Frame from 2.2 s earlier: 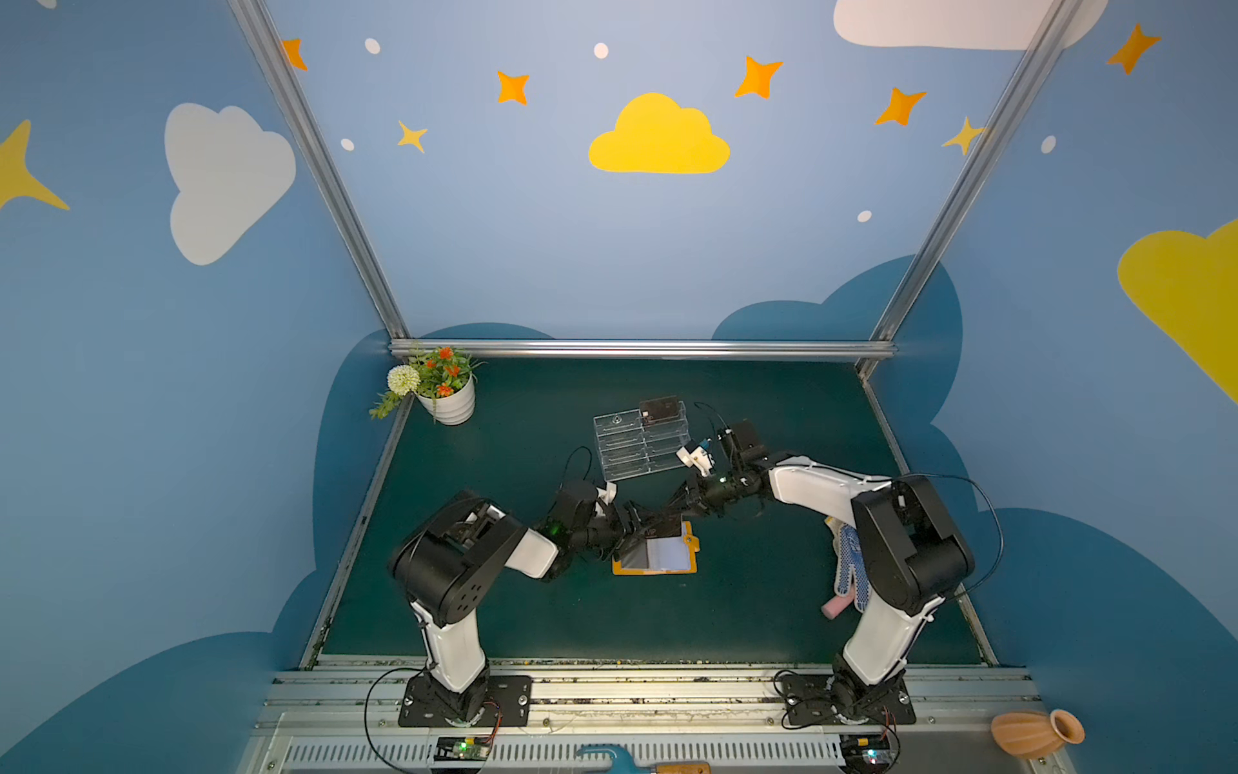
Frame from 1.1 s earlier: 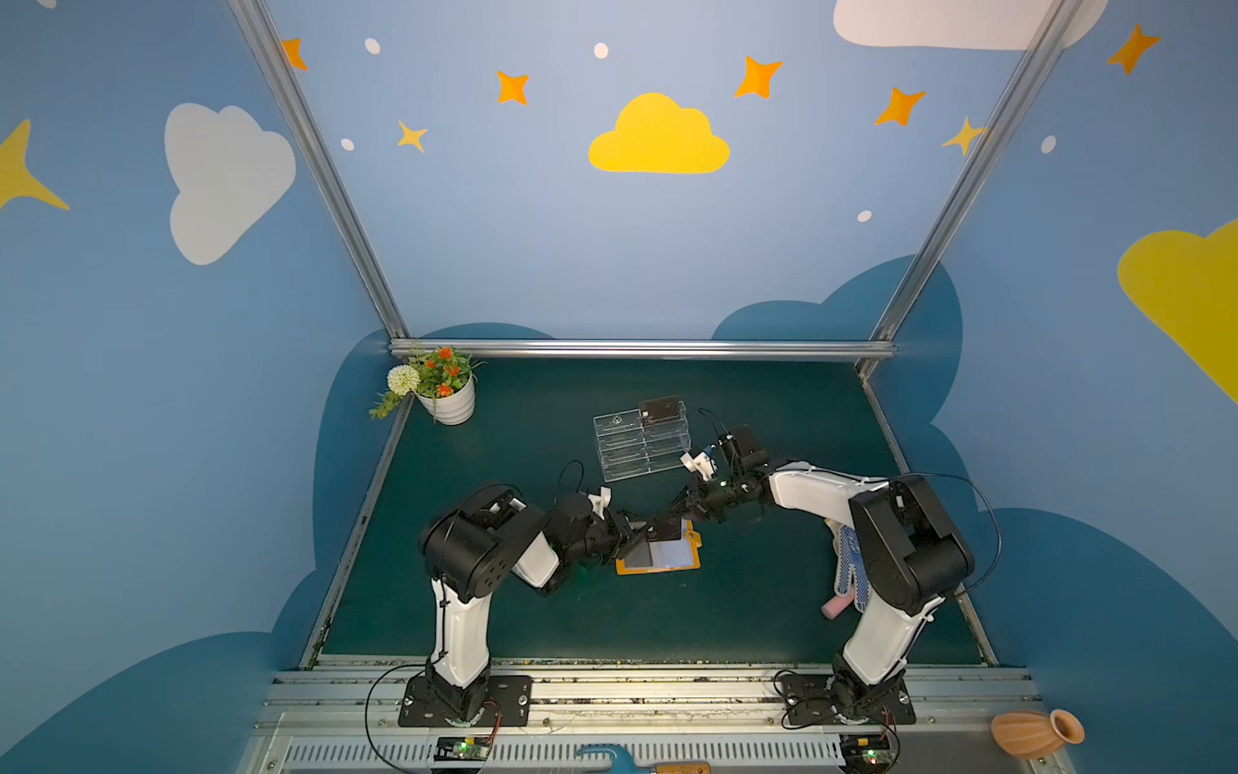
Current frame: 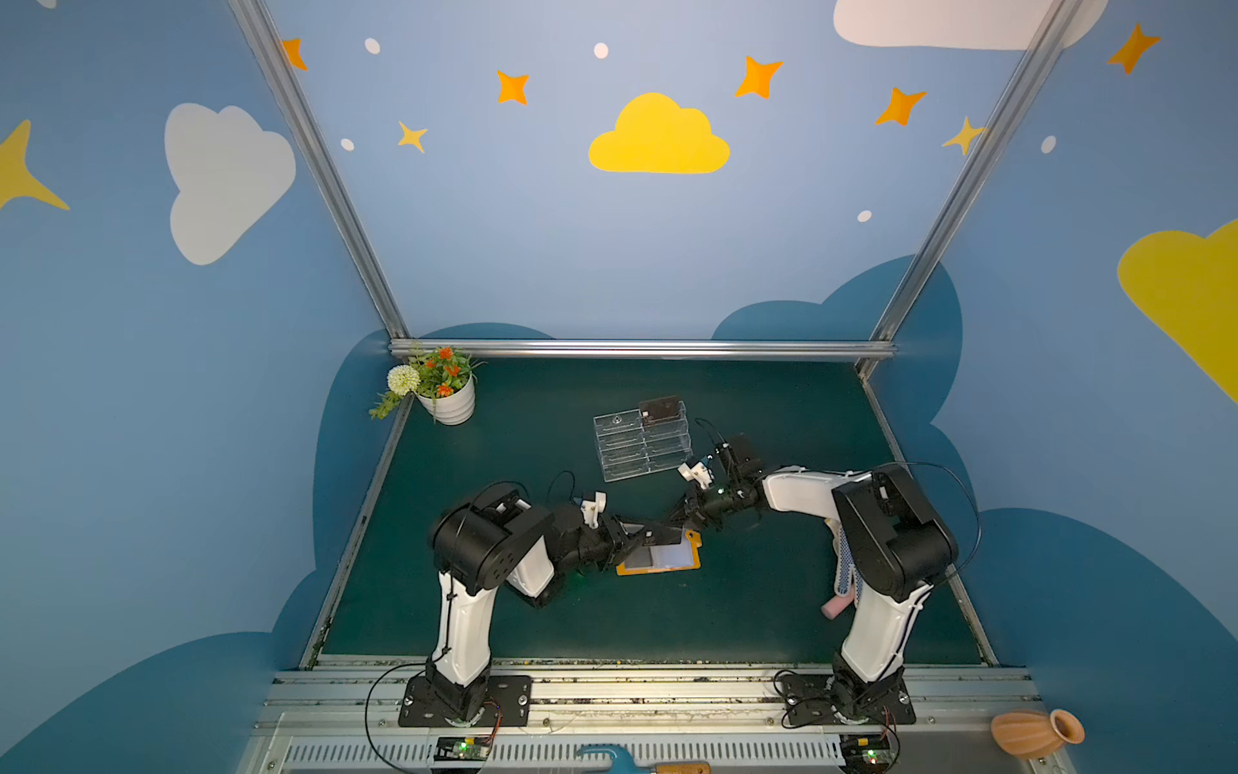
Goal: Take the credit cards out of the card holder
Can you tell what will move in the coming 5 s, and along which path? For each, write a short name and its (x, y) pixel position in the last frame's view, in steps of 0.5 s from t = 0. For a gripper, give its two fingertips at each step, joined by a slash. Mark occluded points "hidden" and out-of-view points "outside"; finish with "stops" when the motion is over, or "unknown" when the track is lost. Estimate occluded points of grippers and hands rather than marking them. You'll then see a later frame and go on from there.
black credit card: (663, 534) (667, 534) (664, 533) (660, 532) (662, 532) (658, 528) (646, 510) (656, 500) (665, 510) stops
left gripper: (654, 532)/(652, 536) (654, 532)/(652, 538) (652, 533)/(650, 539) (650, 534)/(648, 540) (652, 531)/(650, 537) (649, 523)/(648, 529) (640, 507)/(640, 513) (650, 496)/(650, 502) (656, 508)/(658, 514) (658, 514)/(660, 520) (664, 516)/(666, 522)
right gripper: (673, 519)/(677, 524) (677, 521)/(681, 526) (673, 519)/(677, 524) (669, 517)/(673, 522) (668, 517)/(673, 524) (667, 513)/(677, 531) (673, 499)/(682, 528) (663, 498)/(678, 527) (660, 495)/(672, 522) (654, 502)/(665, 519) (664, 501)/(670, 510)

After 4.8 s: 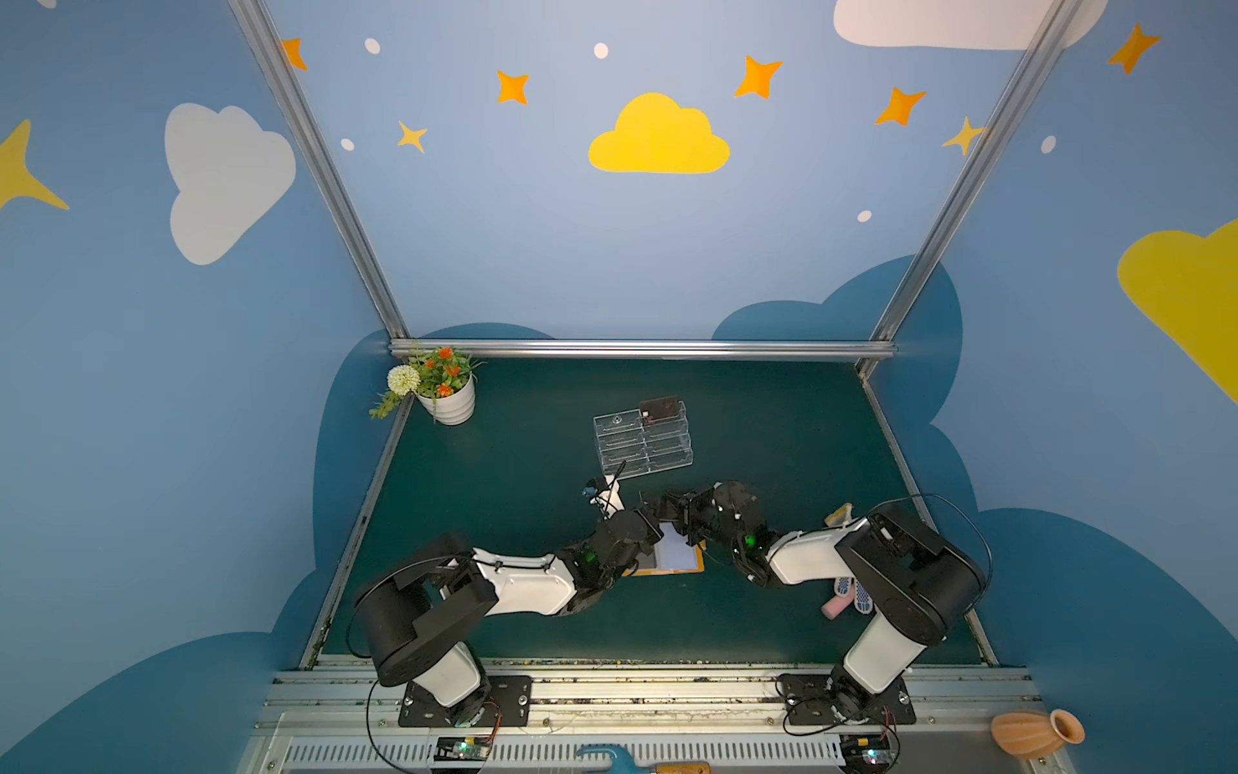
black credit card: (667, 509) (676, 511) (673, 507) (667, 503) (666, 501) (667, 499) (667, 499) (666, 501) (661, 498) (646, 455) (650, 395)
left gripper: (660, 517)/(662, 522) (672, 515)/(673, 521) (662, 510)/(665, 515) (649, 504)/(653, 509) (647, 501)/(650, 507) (651, 501)/(653, 507) (653, 501)/(655, 507) (654, 501)/(656, 507) (649, 498)/(651, 504) (636, 455)/(638, 461) (640, 393)/(640, 399)
right gripper: (660, 503)/(665, 513) (672, 498)/(676, 506) (678, 493)/(682, 500) (684, 488)/(687, 494) (687, 484)/(689, 490) (687, 482)/(689, 488) (685, 482)/(687, 488) (682, 483)/(684, 489) (682, 464)/(688, 486) (718, 447)/(723, 478) (723, 449)/(729, 478)

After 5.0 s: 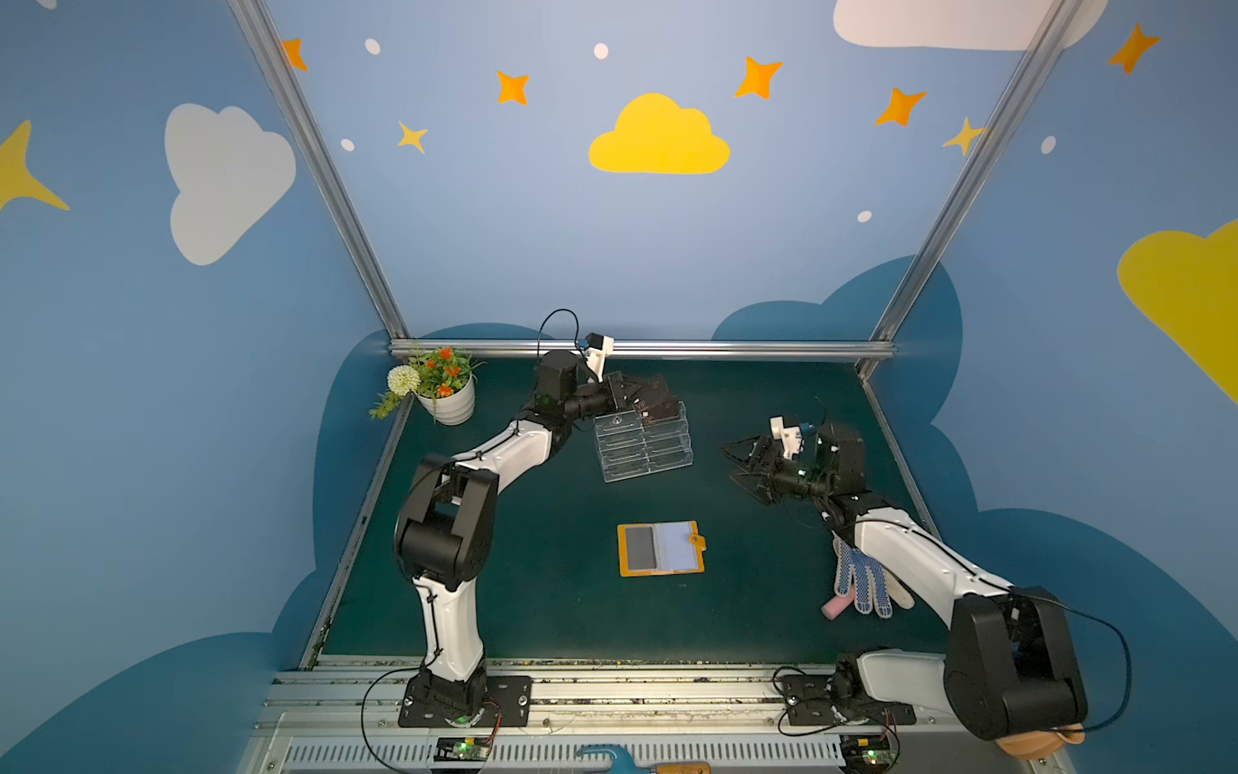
left gripper: (640, 393)/(640, 399) (638, 372)/(638, 377) (643, 381)/(643, 387) (645, 382)/(645, 387) (648, 384)/(648, 390) (650, 387)/(650, 393) (651, 390)/(651, 396) (650, 394)/(650, 400) (651, 399)/(650, 408) (649, 378)/(645, 390) (607, 389)/(604, 402)
right gripper: (723, 449)/(729, 478) (725, 453)/(731, 482) (722, 445)/(725, 474) (721, 445)/(725, 474) (719, 443)/(721, 472) (716, 441)/(718, 470) (716, 441)/(718, 470) (716, 441)/(718, 470) (716, 441)/(718, 470) (719, 444)/(721, 474) (697, 471)/(709, 496)

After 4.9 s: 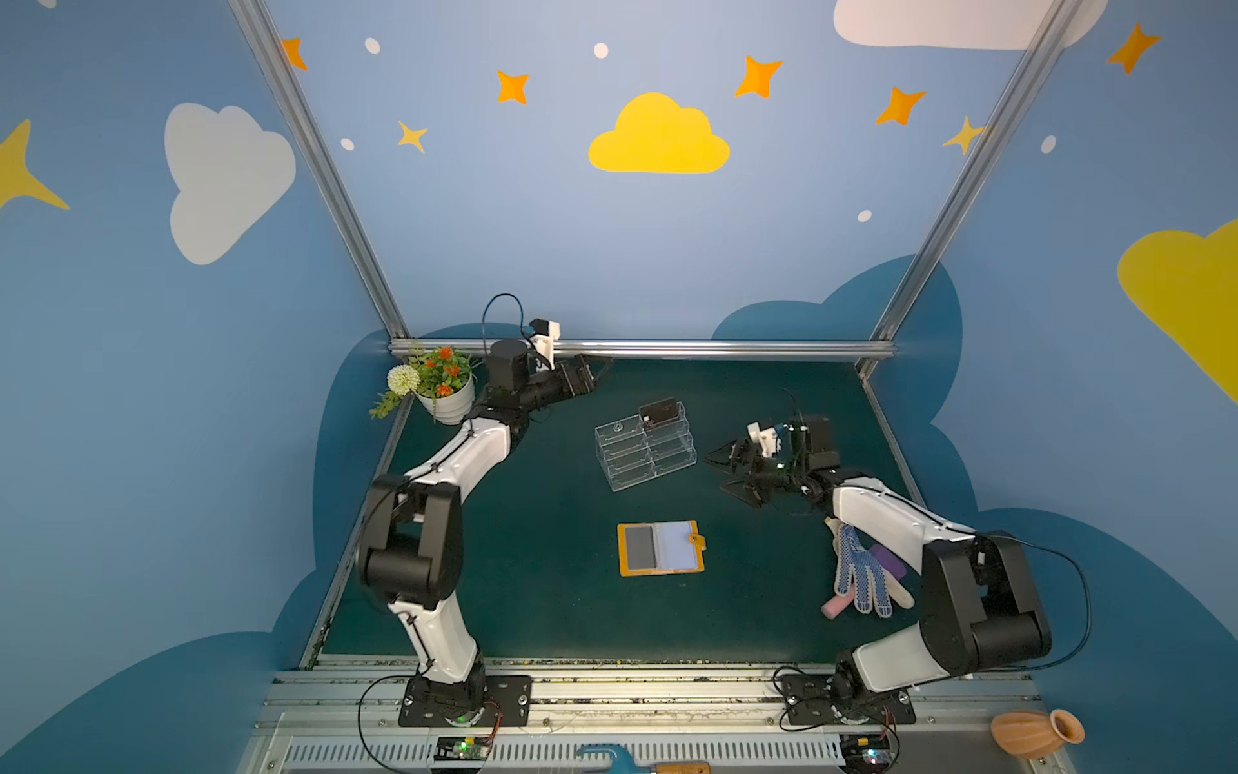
black credit card: (640, 548) (640, 548) (640, 548) (642, 548) (642, 546) (646, 544) (675, 536) stops
left gripper: (611, 360)/(606, 373) (592, 503)/(600, 519) (609, 530)/(617, 542) (625, 532)/(629, 540) (627, 532)/(631, 538) (627, 528)/(631, 536) (663, 513)/(665, 521) (642, 529)/(644, 535) (620, 495)/(619, 513) (651, 512)/(644, 532) (663, 522)/(655, 541)
right gripper: (704, 457)/(718, 488) (671, 526)/(675, 530) (669, 532)/(673, 536) (669, 532)/(673, 536) (667, 532)/(671, 536) (667, 532)/(671, 536) (683, 532)/(687, 538) (705, 527)/(709, 533) (708, 526)/(712, 532) (696, 531)/(699, 535) (690, 532)/(694, 536)

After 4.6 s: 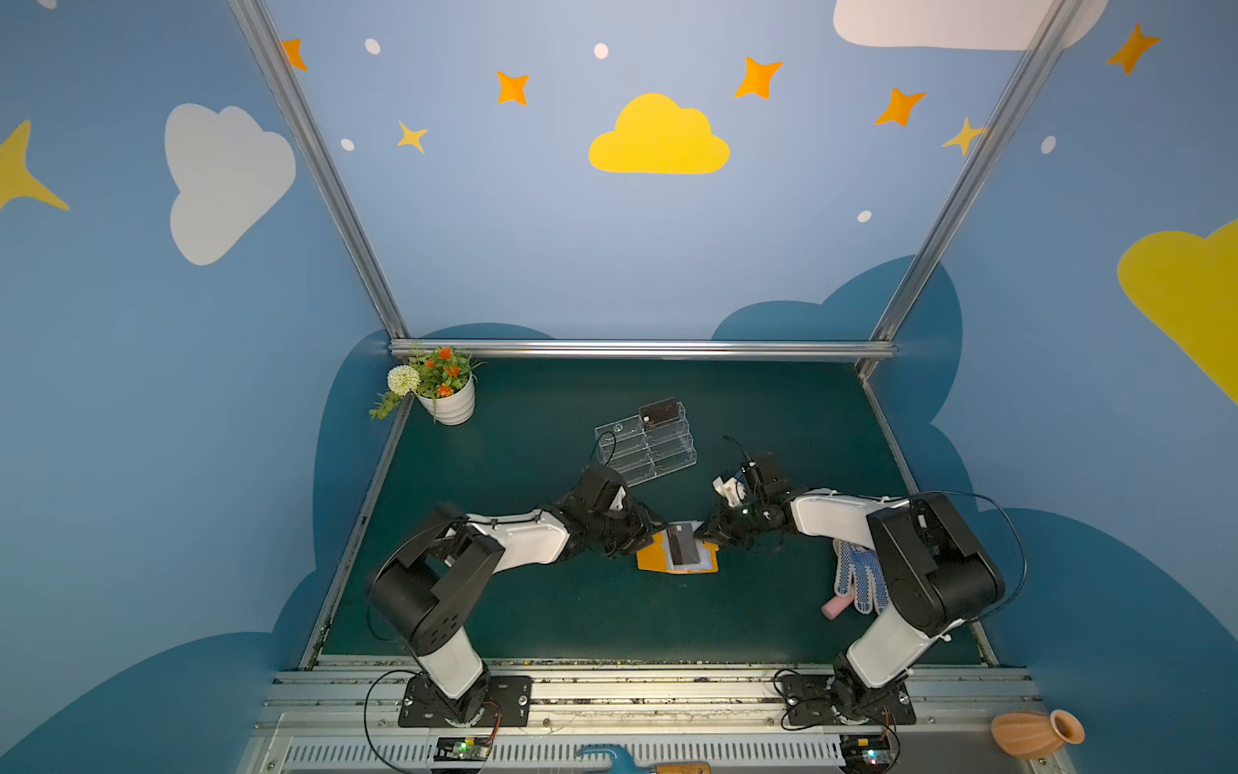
black credit card: (681, 544) (679, 544) (677, 544) (677, 544) (669, 542) (661, 537) (660, 526) (660, 515) stops
left gripper: (660, 519)/(652, 538) (664, 523)/(656, 542) (667, 528)/(660, 546) (669, 532)/(665, 542) (662, 532)/(660, 538) (653, 526)/(652, 532) (652, 517)/(651, 522) (650, 507)/(650, 513) stops

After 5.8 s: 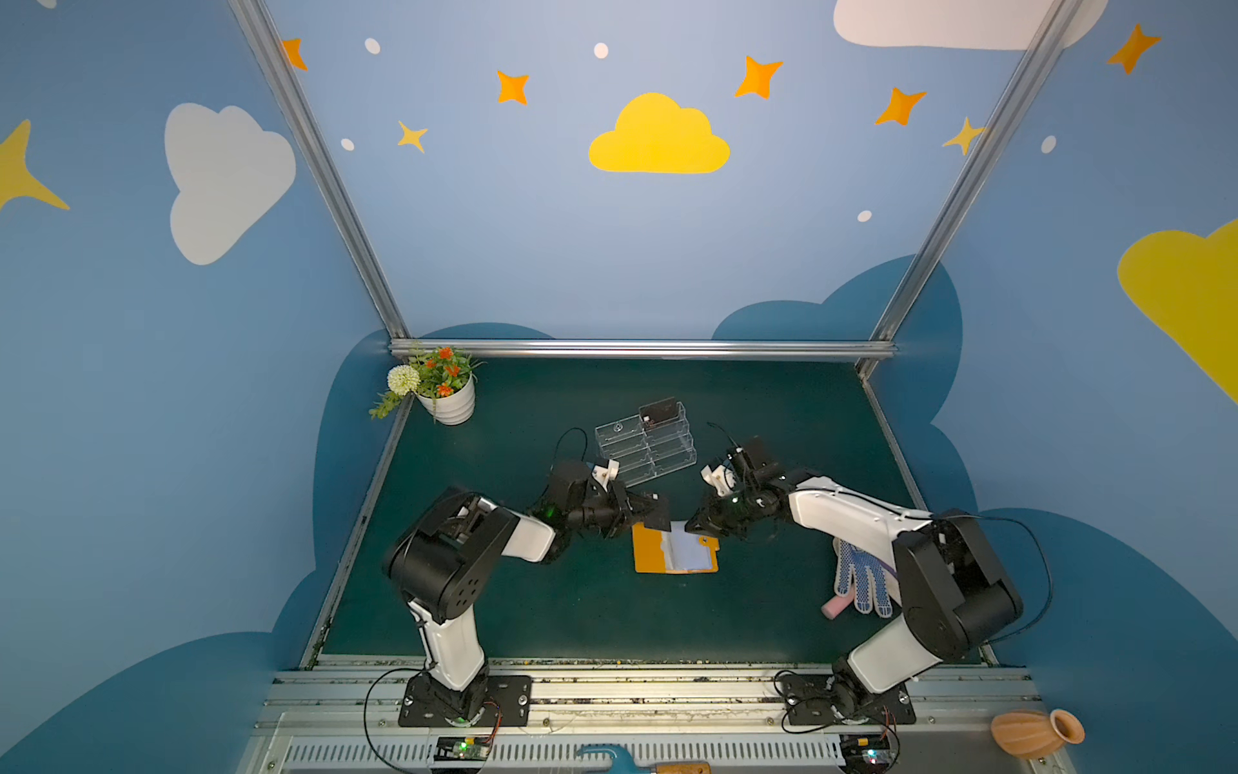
black credit card: (656, 511) (646, 453) (634, 397) (631, 378) (638, 376) (641, 379) (641, 385) (642, 392) stops
left gripper: (648, 503)/(648, 509) (638, 448)/(638, 454) (624, 394)/(624, 400) (621, 374)/(621, 380) (628, 368)/(628, 374) (632, 369)/(631, 375) (634, 375)/(633, 380) (636, 380)/(634, 386) stops

